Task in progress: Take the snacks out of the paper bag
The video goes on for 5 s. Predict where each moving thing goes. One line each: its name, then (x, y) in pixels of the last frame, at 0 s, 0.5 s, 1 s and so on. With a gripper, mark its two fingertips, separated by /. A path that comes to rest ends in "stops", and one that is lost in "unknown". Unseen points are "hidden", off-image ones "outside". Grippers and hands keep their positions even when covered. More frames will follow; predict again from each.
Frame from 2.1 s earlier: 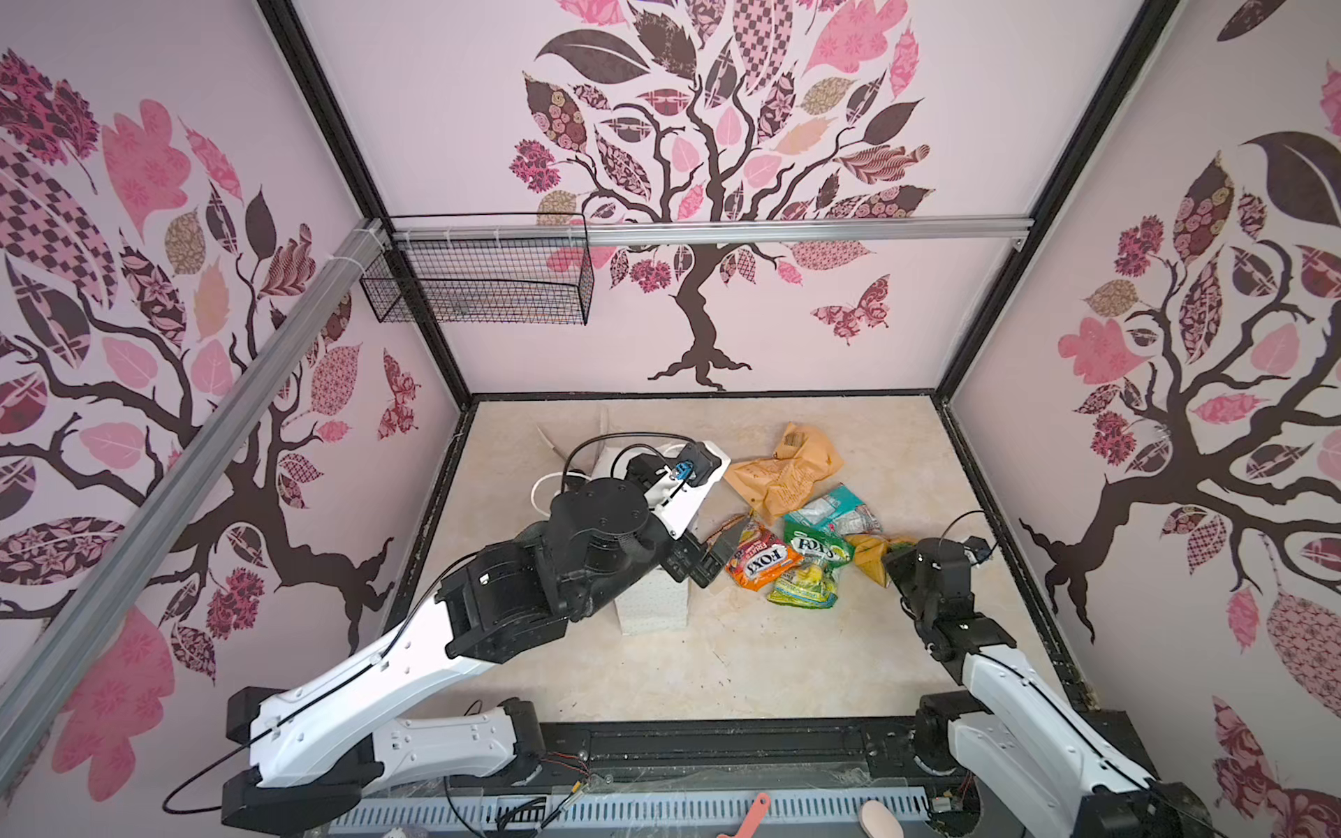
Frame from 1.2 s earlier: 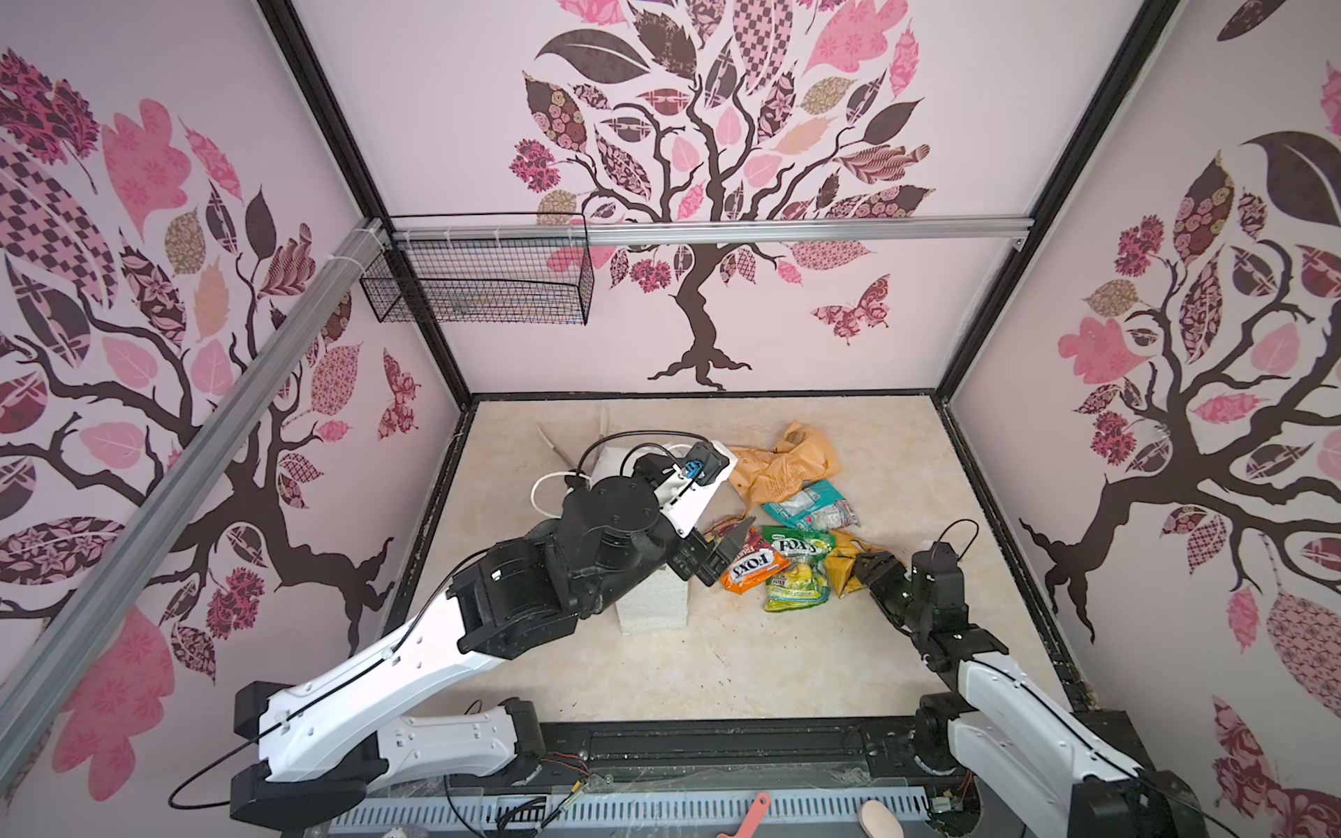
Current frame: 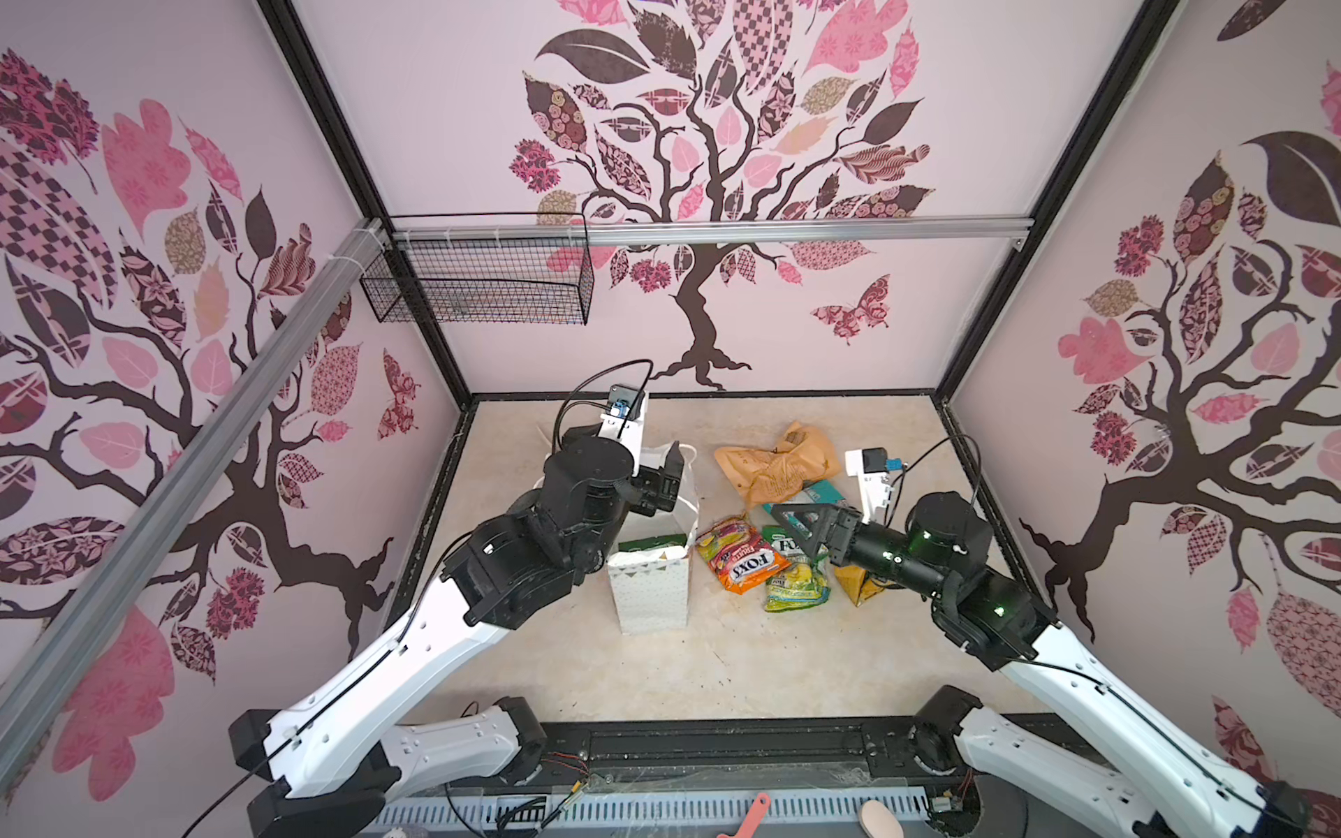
robot's left gripper: (609, 426)/(674, 445) (595, 452)/(634, 454) (623, 483)/(655, 484) (630, 510)/(661, 511) (635, 526)/(672, 527) (638, 525)/(678, 529) (633, 538)/(675, 542) (636, 552)/(680, 556) (637, 569)/(679, 574) (643, 569)/(667, 571) (649, 567)/(653, 567)
robot's right gripper: (771, 510)/(794, 512) (692, 565)/(721, 545) stops

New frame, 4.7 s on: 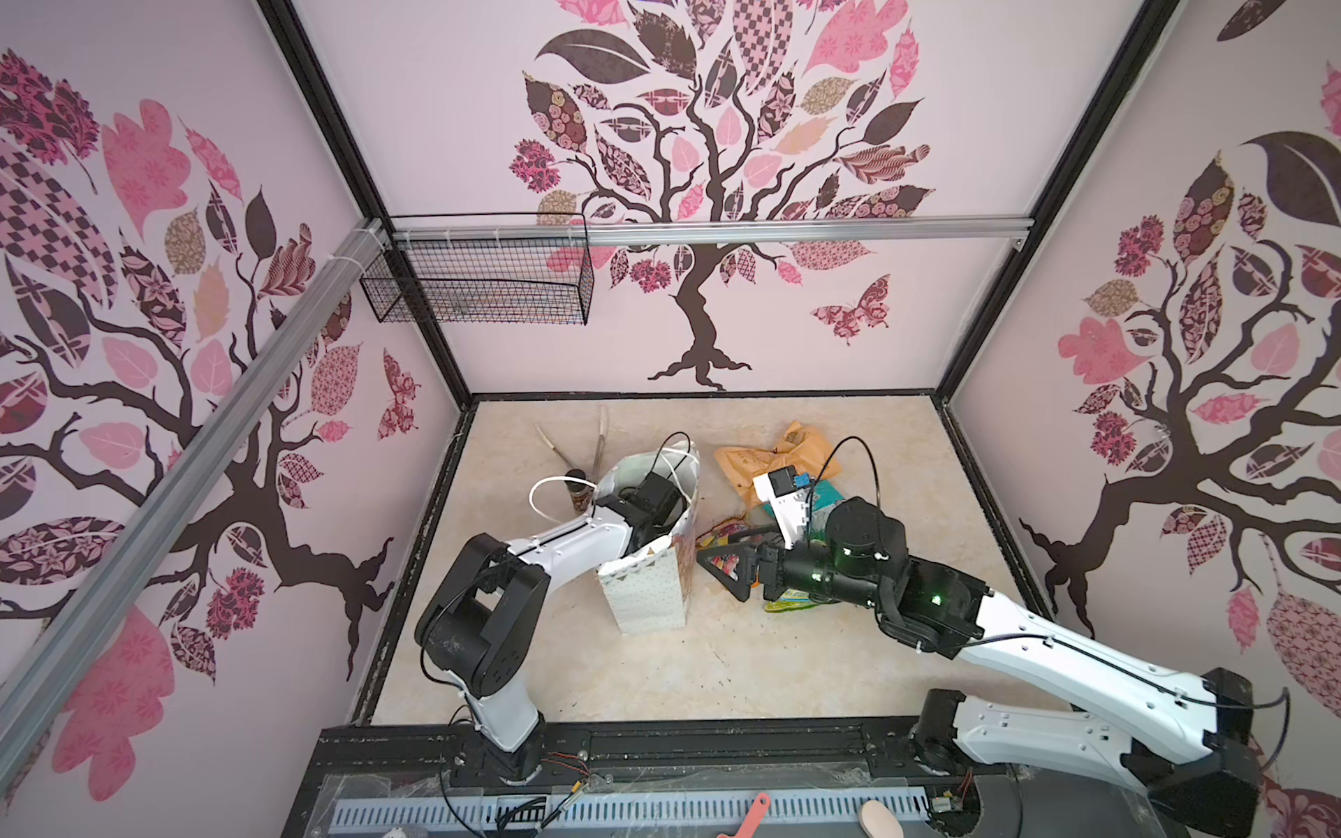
green Fox's candy packet: hidden hidden hidden (637, 545) (637, 524) (629, 507) (622, 486) (615, 458) (649, 437) (687, 436) (695, 438)
robot's left gripper: (652, 567)/(659, 568) (646, 565)/(651, 566) (641, 559)/(645, 560) (641, 536)/(645, 537) (634, 506)/(639, 506) (628, 494)/(632, 495) (620, 466)/(625, 467) (609, 442)/(615, 443) (644, 421)/(650, 422) (677, 419)/(683, 422) (689, 426)/(695, 428)
robot's right gripper: (697, 556)/(728, 539) (698, 553)/(730, 537) (693, 529)/(736, 521) (676, 526)/(721, 518) (677, 528)/(723, 520) (677, 527)/(722, 520) (677, 527)/(722, 520) (691, 512)/(735, 504) (714, 476)/(755, 467) (682, 478)/(718, 466) (688, 471)/(716, 461)

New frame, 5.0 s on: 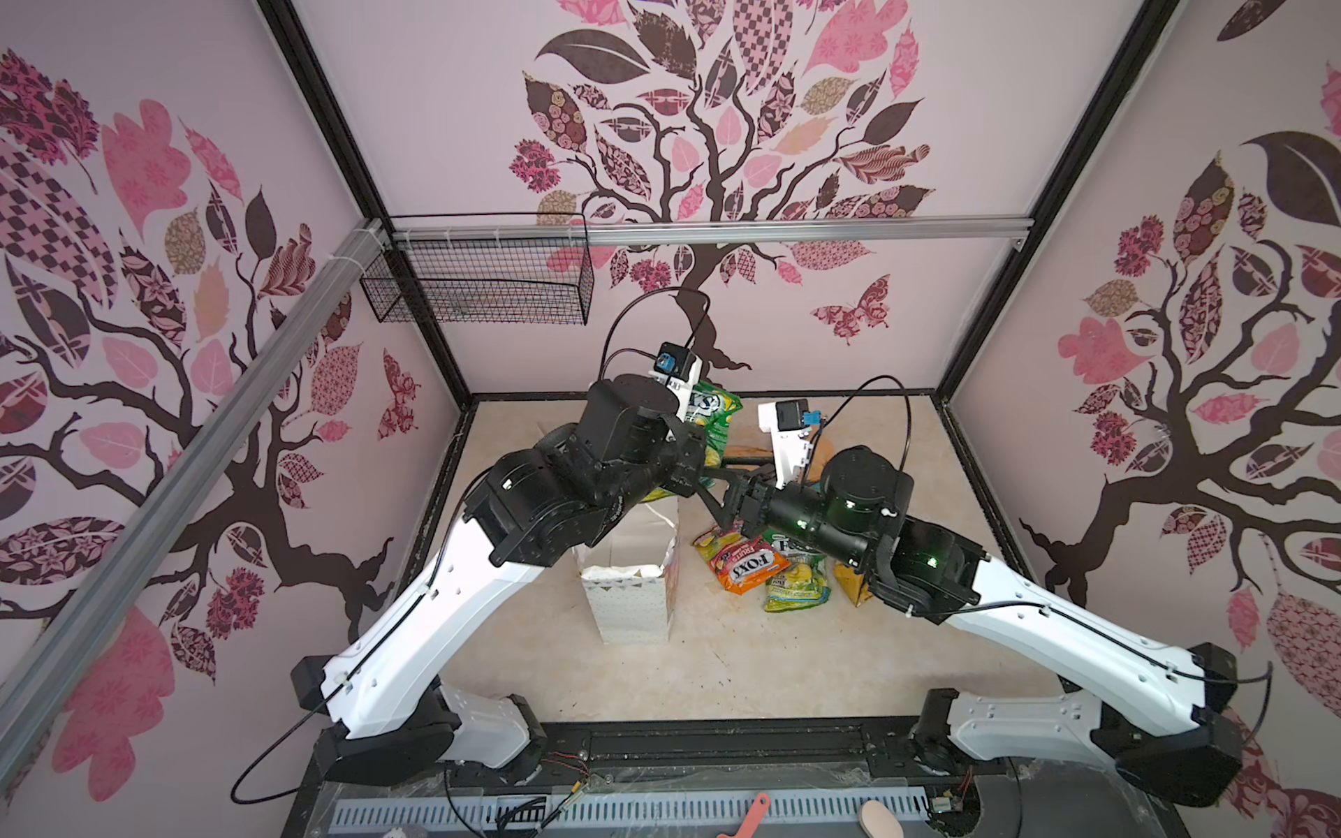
green Fox's candy packet: (696, 438) (699, 436) (722, 438) (766, 475) (767, 568) (750, 601) (742, 620) stops
robot's left gripper: (690, 426)/(695, 428) (692, 425)/(699, 428) (660, 419)/(704, 440) (660, 468)/(711, 521) (654, 512)/(699, 564) (651, 511)/(698, 560) (642, 506)/(690, 555) (552, 448)/(624, 466) (372, 501)/(431, 459) (443, 576)/(490, 540) (482, 538)/(532, 521)
robot's right gripper: (688, 471)/(716, 461) (702, 464)/(707, 462) (715, 463)/(721, 461) (786, 491)/(791, 490) (774, 598)/(778, 598) (766, 625)/(776, 625) (775, 603)/(809, 603) (819, 518)/(873, 525) (895, 484)/(942, 513) (888, 494)/(936, 521) (879, 475)/(930, 494)

